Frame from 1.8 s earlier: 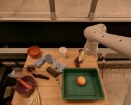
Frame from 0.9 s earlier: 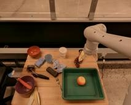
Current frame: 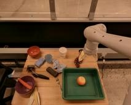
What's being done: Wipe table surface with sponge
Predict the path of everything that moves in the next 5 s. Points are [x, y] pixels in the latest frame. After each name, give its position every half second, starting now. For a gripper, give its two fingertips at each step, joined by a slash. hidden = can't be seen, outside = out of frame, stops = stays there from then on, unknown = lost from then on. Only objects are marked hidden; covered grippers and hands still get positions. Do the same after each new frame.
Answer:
robot's right gripper: [81, 61]/[96, 60] [81, 61]/[96, 60] [72, 57]/[86, 54] [58, 56]/[70, 50] [53, 56]/[65, 49] [54, 54]/[66, 48] [44, 52]/[55, 45] [33, 53]/[42, 44] [33, 53]/[42, 45] [34, 60]/[43, 52] [34, 61]/[42, 54]

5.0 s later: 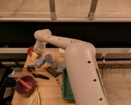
blue sponge: [40, 63] [40, 63] [41, 63] [41, 63] [41, 63] [41, 63] [41, 64] [41, 64] [42, 63] [43, 62] [43, 61]
blue cup: [49, 58] [49, 58] [49, 58] [49, 58] [49, 58] [49, 58] [49, 58] [49, 58] [52, 59] [53, 57] [51, 52]
robot's right gripper: [34, 61]/[42, 54] [35, 63]/[43, 56] [37, 64]/[44, 57] [37, 65]/[44, 58] [36, 66]/[43, 59] [37, 67]/[42, 61] [39, 65]/[40, 63] [39, 64]/[40, 64] [42, 63]/[43, 62] [42, 62]/[43, 62] [41, 62]/[42, 61]

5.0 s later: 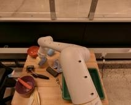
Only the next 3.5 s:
blue sponge: [43, 61] [41, 61] [44, 61] [46, 59] [43, 60] [44, 64] [48, 59] [45, 58]
blue cup: [51, 52] [46, 51] [44, 49] hidden [48, 49] hidden [54, 46] hidden
robot's right gripper: [41, 62]/[42, 61] [40, 60]/[40, 60] [43, 63]/[43, 63] [46, 59]/[46, 59] [42, 59]/[42, 59] [43, 64]/[43, 63] [47, 60]/[47, 60] [44, 58]/[44, 57]

